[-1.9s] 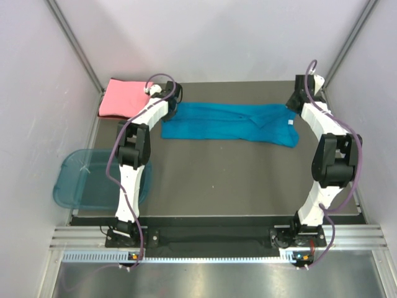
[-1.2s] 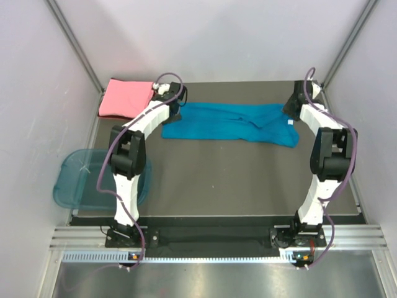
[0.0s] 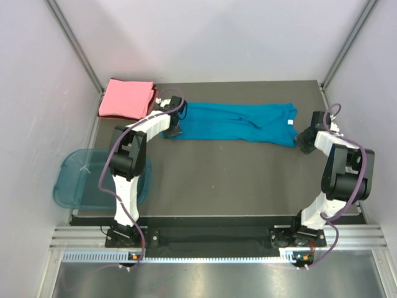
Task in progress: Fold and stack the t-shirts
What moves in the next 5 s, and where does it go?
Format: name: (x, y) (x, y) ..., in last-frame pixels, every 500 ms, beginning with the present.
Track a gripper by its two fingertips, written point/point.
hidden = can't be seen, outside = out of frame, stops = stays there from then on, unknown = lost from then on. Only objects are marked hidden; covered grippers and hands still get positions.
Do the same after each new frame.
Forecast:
robot's left gripper: (168, 137)/(173, 136) (169, 137)/(169, 137) (168, 137)/(168, 137) (169, 135)/(169, 135) (170, 135)/(170, 135) (168, 135)/(168, 135) (171, 131)/(171, 131) (175, 129)/(175, 129) (170, 132)/(170, 132) (169, 132)/(169, 132) (178, 122)/(183, 121)
robot's right gripper: (298, 143)/(302, 149) (302, 146)/(302, 146) (301, 146)/(301, 146) (297, 141)/(297, 141) (299, 143)/(299, 143) (303, 144)/(303, 144) (300, 143)/(300, 143) (298, 139)/(298, 139) (300, 139)/(300, 139) (301, 140)/(301, 140) (293, 122)/(299, 127)

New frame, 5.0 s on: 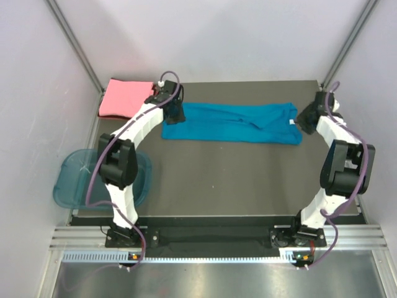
robot's left gripper: (177, 123)/(182, 122) (181, 143)/(187, 143) (187, 140)/(192, 139) (187, 140)/(192, 139) (187, 140)/(191, 139) (187, 140)/(191, 139) (187, 140)/(191, 140) (187, 140)/(191, 140) (183, 138)/(189, 137) (182, 135)/(187, 134) (175, 130)/(180, 128)
robot's right gripper: (296, 123)/(302, 128) (262, 119)/(269, 128) (258, 120)/(263, 130) (256, 124)/(259, 131) (256, 123)/(258, 129) (257, 121)/(257, 121) (254, 116)/(254, 116) (247, 111)/(247, 111) (253, 113)/(258, 116) (290, 132)/(290, 132) (291, 135)/(291, 135)

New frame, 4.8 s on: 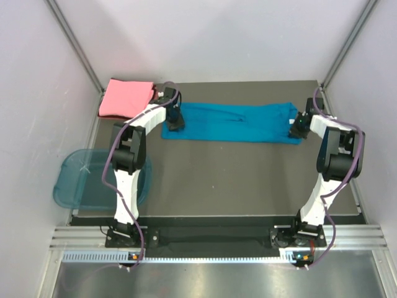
teal t-shirt: (233, 123) (233, 122) (232, 123) (232, 123) (233, 123) (234, 123) (235, 123) (237, 124) (237, 125) (237, 129) (236, 132)
robot's left gripper: (177, 131)/(182, 129) (175, 130)/(180, 128) (173, 130)/(179, 129) (171, 130)/(176, 129) (169, 136)/(175, 134) (170, 133)/(176, 132) (165, 139)/(172, 138) (165, 140)/(169, 139) (168, 143)/(168, 143) (173, 161)/(173, 161) (177, 168)/(177, 168)
robot's right gripper: (290, 136)/(290, 136) (291, 133)/(292, 134) (294, 134)/(294, 134) (295, 142)/(295, 142) (300, 140)/(300, 140) (300, 135)/(301, 135) (284, 138)/(284, 138) (285, 129)/(286, 130) (286, 129)/(287, 130) (292, 132)/(294, 133) (288, 133)/(290, 134)

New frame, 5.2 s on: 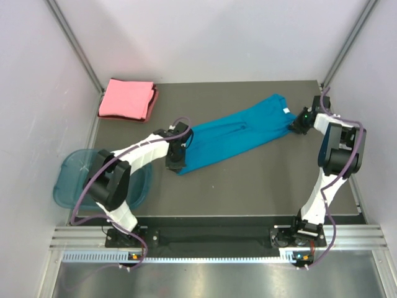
teal t-shirt: (236, 134) (238, 138) (238, 138) (237, 137) (238, 135) (239, 135) (239, 135) (239, 135) (237, 136) (234, 141) (232, 146)
robot's left gripper: (178, 172)/(178, 172) (186, 185)/(188, 185) (189, 174)/(192, 174) (192, 183)/(194, 183) (209, 190)/(212, 190) (201, 164)/(208, 165) (179, 155)/(186, 156) (171, 151)/(178, 151) (177, 154)/(177, 154) (178, 172)/(178, 172) (178, 180)/(178, 180)
robot's right gripper: (289, 128)/(290, 129) (298, 127)/(300, 128) (290, 125)/(290, 125) (288, 123)/(288, 123) (293, 114)/(293, 114) (289, 112)/(293, 115) (277, 110)/(277, 110) (269, 120)/(269, 120) (272, 117)/(272, 117) (271, 116)/(272, 116) (270, 121)/(271, 121)

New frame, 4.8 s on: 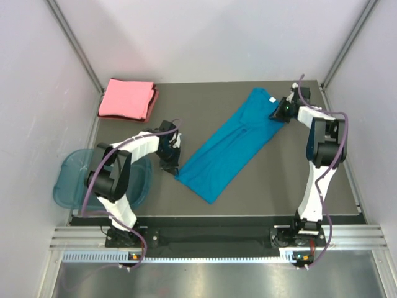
robot's left gripper: (178, 175)/(178, 175) (179, 185)/(179, 185) (191, 192)/(192, 192) (197, 178)/(201, 177) (197, 170)/(202, 169) (199, 170)/(204, 171) (208, 176)/(212, 177) (193, 184)/(200, 184) (193, 191)/(199, 190) (189, 186)/(196, 186) (189, 188)/(197, 188)
robot's right gripper: (270, 118)/(271, 118) (268, 123)/(268, 124) (260, 111)/(260, 112) (252, 105)/(254, 106) (251, 106)/(258, 109) (251, 142)/(260, 144) (242, 183)/(251, 185) (244, 191)/(248, 192) (257, 195)/(257, 195) (247, 194)/(253, 196) (248, 198)/(248, 198)

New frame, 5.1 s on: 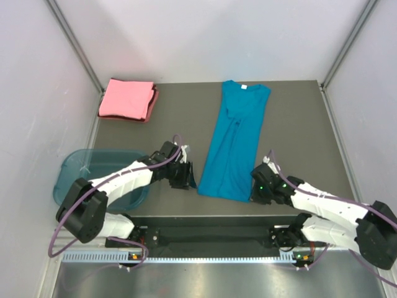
robot's left gripper: (190, 189)/(197, 188) (196, 197)/(203, 196) (199, 202)/(206, 201) (211, 184)/(217, 185) (222, 194)/(227, 195) (225, 195)/(230, 197) (224, 198)/(229, 200) (226, 199)/(230, 201) stops
robot's right gripper: (250, 198)/(250, 198) (259, 203)/(259, 203) (259, 206)/(264, 207) (251, 154)/(254, 155) (232, 124)/(234, 124) (236, 131)/(239, 131) (238, 135)/(241, 135) (238, 134)/(240, 134) (238, 135)/(239, 135) (239, 134)/(239, 134) (242, 133)/(242, 133)

